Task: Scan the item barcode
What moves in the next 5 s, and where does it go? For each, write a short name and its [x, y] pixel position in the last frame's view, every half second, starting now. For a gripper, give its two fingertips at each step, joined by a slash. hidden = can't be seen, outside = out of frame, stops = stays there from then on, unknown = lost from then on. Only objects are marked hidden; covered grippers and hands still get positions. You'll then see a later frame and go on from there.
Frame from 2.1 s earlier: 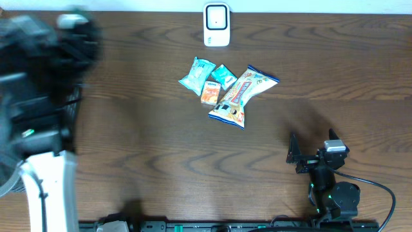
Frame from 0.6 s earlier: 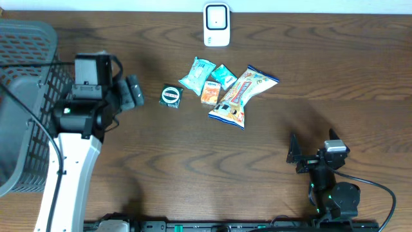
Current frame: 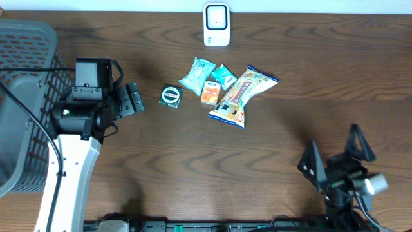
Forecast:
large yellow snack bag: [242, 96] [242, 96] [242, 96] [245, 96] [254, 97] [265, 96] [261, 93] [257, 89] [251, 94] [244, 109] [243, 111]
right gripper: [312, 139]/[355, 124] [273, 92]/[290, 95] [245, 91]/[251, 95] [243, 99]/[248, 101] [255, 96]/[258, 99] [270, 87]/[275, 93] [262, 85]/[265, 89] [253, 82]/[256, 85] [247, 81]/[251, 86] [247, 81]/[252, 94] [243, 109]/[249, 109]

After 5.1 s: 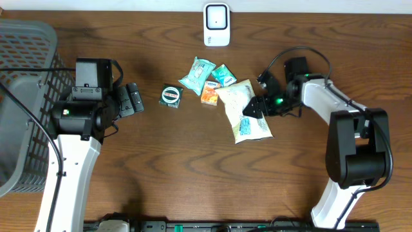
large yellow snack bag: [243, 111] [238, 102] [228, 57] [223, 85] [233, 99] [233, 99] [233, 99] [233, 100] [225, 87] [225, 64] [227, 68]
right gripper: [243, 113]/[248, 111] [243, 102]/[245, 104] [241, 58]/[243, 60] [234, 76]/[238, 80] [241, 93]/[247, 98] [247, 111]/[252, 115] [242, 105]/[256, 125] [248, 102]/[257, 117] [246, 96]/[248, 99] [251, 68]/[252, 71] [251, 73]/[252, 75]

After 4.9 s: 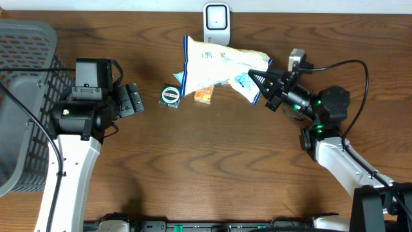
large yellow snack bag: [223, 68] [246, 68] [308, 57] [281, 75] [267, 78] [265, 76] [259, 69] [248, 60] [248, 60] [248, 60] [251, 56]
right gripper: [248, 72]/[250, 74] [262, 75]/[264, 78] [305, 57]/[309, 57] [278, 74]/[282, 76] [268, 67]/[273, 77] [269, 71]/[271, 75] [262, 67]/[264, 69] [254, 50]/[256, 52] [259, 35]/[264, 45] [249, 48]/[253, 53] [247, 52]/[251, 54]

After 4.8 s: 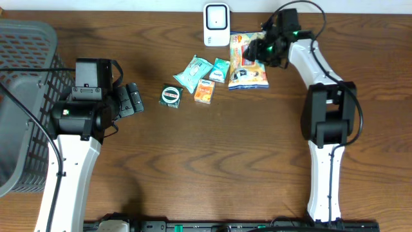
large yellow snack bag: [248, 60] [256, 50] [224, 38] [222, 32] [269, 36] [356, 72] [370, 75] stops
small teal tissue pack: [220, 70] [220, 70] [220, 70] [220, 70] [220, 70] [220, 70] [220, 70] [220, 69] [225, 63] [230, 57] [224, 58]
right gripper: [243, 55]/[247, 57] [254, 46]/[256, 48] [221, 35]/[222, 37] [219, 29]/[220, 31] [265, 26]/[268, 30] [323, 43]/[330, 48] [260, 44]/[265, 47] [220, 67]/[225, 69] [225, 65]/[228, 67] [230, 63]/[232, 65] [225, 67]/[227, 68]

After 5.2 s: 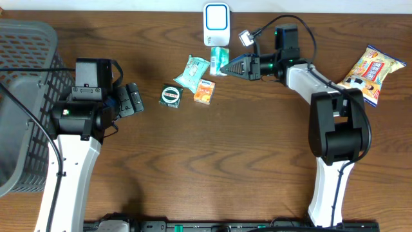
small teal tissue pack: [220, 61] [214, 53] hidden hidden hidden hidden [333, 51] [334, 68] stops
right gripper: [220, 70]/[222, 71] [215, 62]/[217, 63] [213, 45]/[216, 45] [211, 28]/[214, 27] [232, 18]/[236, 17] [295, 22]/[299, 21] [331, 46]/[336, 47] [284, 54]/[289, 57] [236, 67]/[240, 69] [209, 91]/[212, 92] [204, 96]/[207, 97]

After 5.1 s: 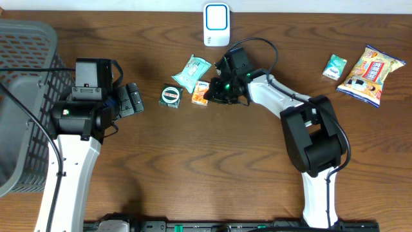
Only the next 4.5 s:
small orange tissue pack: [202, 93] [222, 76] [236, 60] [237, 51] [236, 48] [241, 34] hidden hidden hidden [338, 30]
right gripper: [203, 97]/[206, 98] [225, 79]/[227, 81] [240, 65]/[242, 66] [240, 56]/[242, 57] [238, 54]/[241, 55] [241, 35]/[244, 36] [223, 16]/[227, 15] [222, 14]/[226, 13] [274, 17]/[278, 16] [325, 28]/[330, 27]

